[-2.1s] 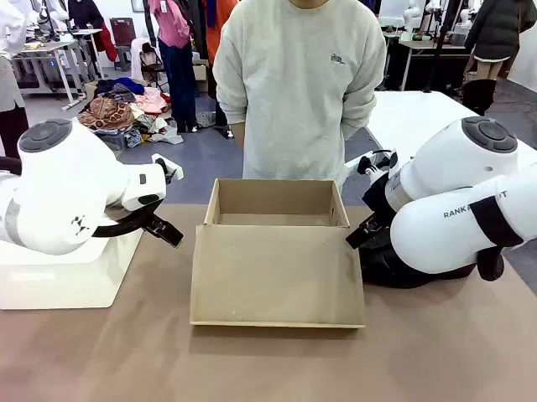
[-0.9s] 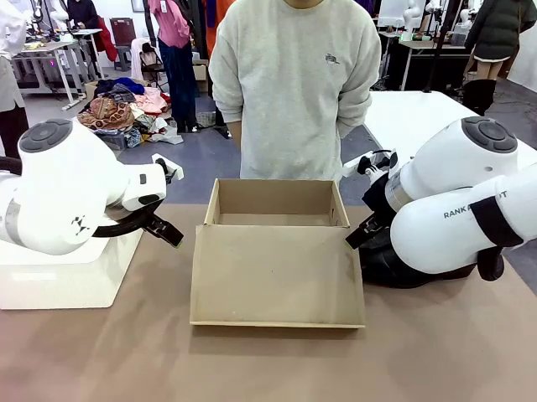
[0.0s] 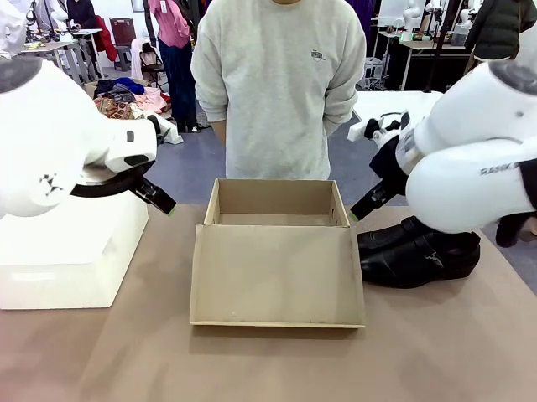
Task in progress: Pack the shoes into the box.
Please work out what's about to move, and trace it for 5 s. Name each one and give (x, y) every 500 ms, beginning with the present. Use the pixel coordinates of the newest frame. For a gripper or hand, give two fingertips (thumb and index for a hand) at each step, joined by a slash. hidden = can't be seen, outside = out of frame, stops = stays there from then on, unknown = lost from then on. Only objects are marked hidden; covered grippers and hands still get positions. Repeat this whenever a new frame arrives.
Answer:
white tissue paper: (57, 228) (57, 228) (57, 228) (57, 228) (57, 228) (57, 228) (72, 209) (109, 163) (146, 116) (188, 100) (239, 132)
hand on the left: outside outside outside outside (196, 177)/(190, 193) (112, 204)/(92, 210) (62, 221)/(34, 220) outside outside outside outside
hand on the right: outside outside outside outside outside outside outside outside outside (215, 125)/(209, 144) (276, 121)/(273, 139)
robot's left gripper: (172, 212)/(142, 193) (167, 195)/(137, 174) (158, 182)/(138, 158) (144, 160)/(126, 137) (141, 148)/(123, 125) (139, 143)/(119, 120) stops
robot's right gripper: (383, 195)/(355, 215) (385, 176)/(359, 198) (385, 160)/(367, 182) (386, 151)/(374, 173) (383, 141)/(374, 163) (384, 140)/(375, 161) (385, 141)/(376, 163) (397, 140)/(392, 164) (418, 134)/(422, 161) (435, 141)/(447, 168) (443, 157)/(455, 180)

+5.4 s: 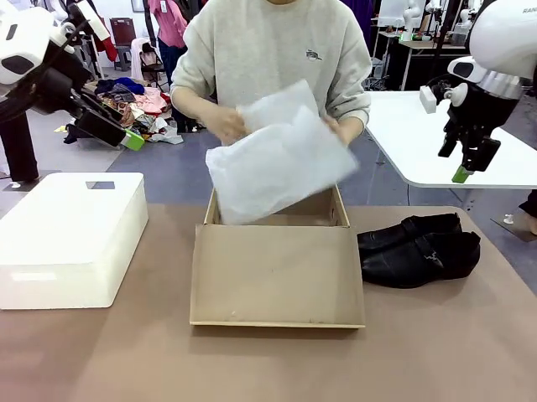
white tissue paper: (279, 157) (275, 160) (273, 179) (274, 209) (275, 240) (276, 252) (278, 253) stops
hand on the left: (248, 127)/(244, 137) (239, 143)/(233, 151) (247, 165)/(241, 178) (266, 192)/(263, 212) (285, 219)/(284, 245) (289, 237)/(287, 266) (282, 250)/(278, 279) (330, 263)/(331, 296) (274, 276)/(267, 305) (264, 200)/(259, 213) (253, 186)/(249, 199)
hand on the right: (326, 118)/(324, 134) (335, 150)/(339, 161) (324, 164)/(328, 173) (300, 166)/(297, 174) (275, 168)/(267, 176) (265, 188)/(261, 196) (263, 220)/(272, 229) (237, 221)/(242, 229) (237, 214)/(239, 226) (275, 180)/(278, 195) (294, 184)/(296, 197)
robot's right gripper: (443, 158)/(454, 181) (439, 150)/(448, 175) (440, 168)/(450, 192) (440, 177)/(452, 199) (433, 188)/(444, 208) (429, 196)/(439, 216) (427, 202)/(438, 221) (425, 208)/(435, 226) (425, 213)/(435, 231) (425, 218)/(431, 231) (426, 225)/(428, 229)

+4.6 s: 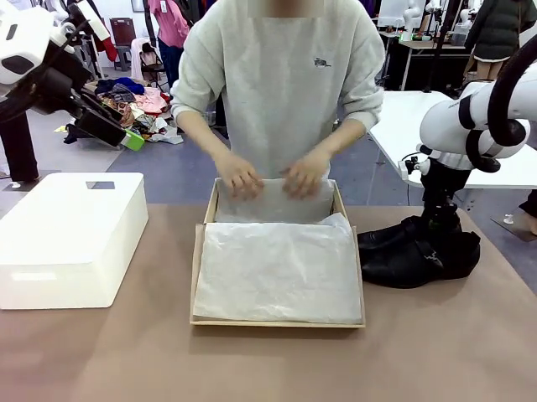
black leather shoe: (411, 237) (410, 236) (410, 234) (410, 214) (418, 181) (392, 169) (355, 173) (352, 174) (347, 176) (308, 181) (294, 188)
hand on the left: (263, 184)/(258, 195) (250, 187)/(247, 200) (263, 125)/(255, 137) (239, 180)/(232, 187) (243, 178)/(241, 185) outside outside outside outside outside outside
hand on the right: (283, 173)/(286, 189) (297, 186)/(299, 199) (316, 151)/(331, 157) (350, 202)/(357, 206) (341, 191)/(345, 197) outside outside outside outside outside outside
robot's right gripper: (425, 220)/(430, 231) (427, 226)/(428, 228) (428, 225)/(428, 226) (434, 205)/(434, 206) (442, 173)/(442, 173) (417, 161)/(417, 162) (383, 163)/(383, 164) (381, 165)/(381, 166) (374, 167)/(374, 168) (334, 173)/(335, 173) (317, 180)/(317, 181)

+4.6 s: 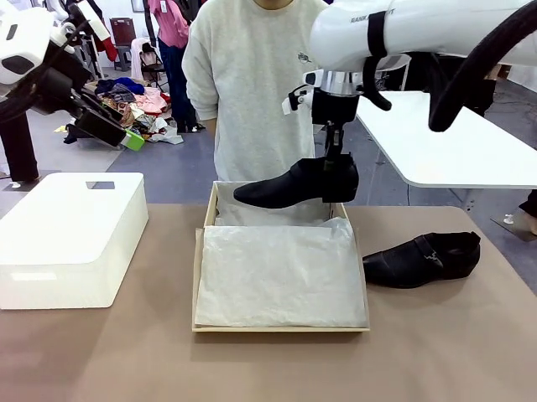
black leather shoe: (300, 183) (292, 189) (284, 196) (277, 204) (279, 215) (280, 222) (282, 231) stops
robot's right gripper: (329, 174)/(329, 174) (316, 181)/(316, 181) (310, 187)/(310, 187) (307, 196)/(307, 196) (307, 207)/(307, 208) (308, 211)/(308, 213) (310, 199)/(308, 209) (312, 181)/(310, 197) (323, 168)/(321, 185) (359, 153)/(366, 173) (403, 163)/(414, 185)

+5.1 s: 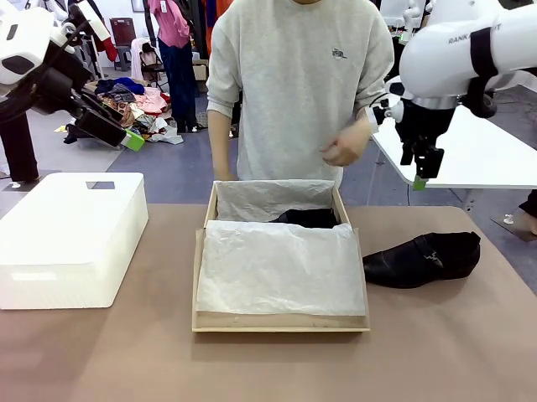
black leather shoe: (282, 231) (282, 230) (280, 217) stops
hand on the left: (235, 181)/(228, 189) (261, 156)/(261, 171) (265, 193)/(259, 202) (264, 211)/(255, 216) (265, 201)/(259, 218) (257, 193)/(259, 215) (242, 193)/(252, 210) (226, 193)/(246, 205) (252, 199)/(253, 214) (269, 205)/(254, 223) (252, 142)/(243, 163)
hand on the right: (321, 151)/(324, 159) (300, 216)/(300, 228) (296, 218)/(303, 225) (292, 218)/(302, 224) (293, 219)/(301, 225) (301, 216)/(304, 223) (312, 209)/(308, 218) (324, 202)/(312, 213) (303, 206)/(303, 219) (288, 214)/(301, 226) (324, 147)/(330, 162)
robot's right gripper: (407, 167)/(417, 189) (408, 173)/(417, 196) (408, 173)/(418, 196) (421, 175)/(430, 198) (443, 191)/(454, 215) (452, 207)/(464, 231) (445, 215)/(456, 238) (440, 217)/(451, 239) (438, 223)/(449, 244) (436, 230)/(447, 252) (437, 238)/(445, 253)

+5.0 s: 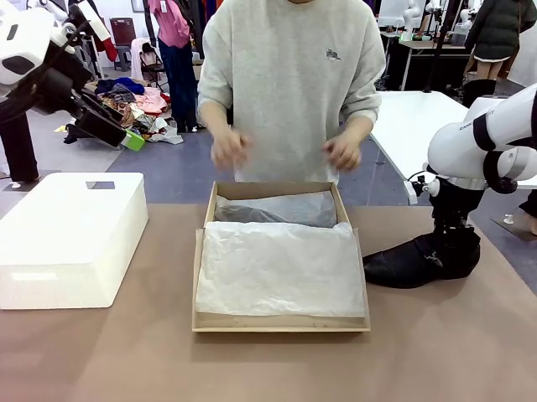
black leather shoe: (421, 260) (420, 260) (424, 247) (426, 234) (426, 219) (425, 204) (420, 187) (395, 165) (371, 166) (353, 170) (350, 172)
hand on the left: (252, 142)/(243, 163) (232, 181)/(227, 189) outside outside outside outside outside outside outside outside outside
hand on the right: (324, 147)/(330, 162) (343, 193)/(347, 197) outside outside outside outside outside outside outside outside outside
robot's right gripper: (437, 238)/(445, 253) (440, 245)/(443, 249) (444, 245)/(444, 246) (456, 221)/(456, 222) (460, 194)/(459, 194) (454, 193)/(454, 194) (452, 192)/(451, 192) (426, 171)/(424, 171) (393, 175)/(391, 175) (373, 176)/(371, 176) (373, 179)/(371, 179)

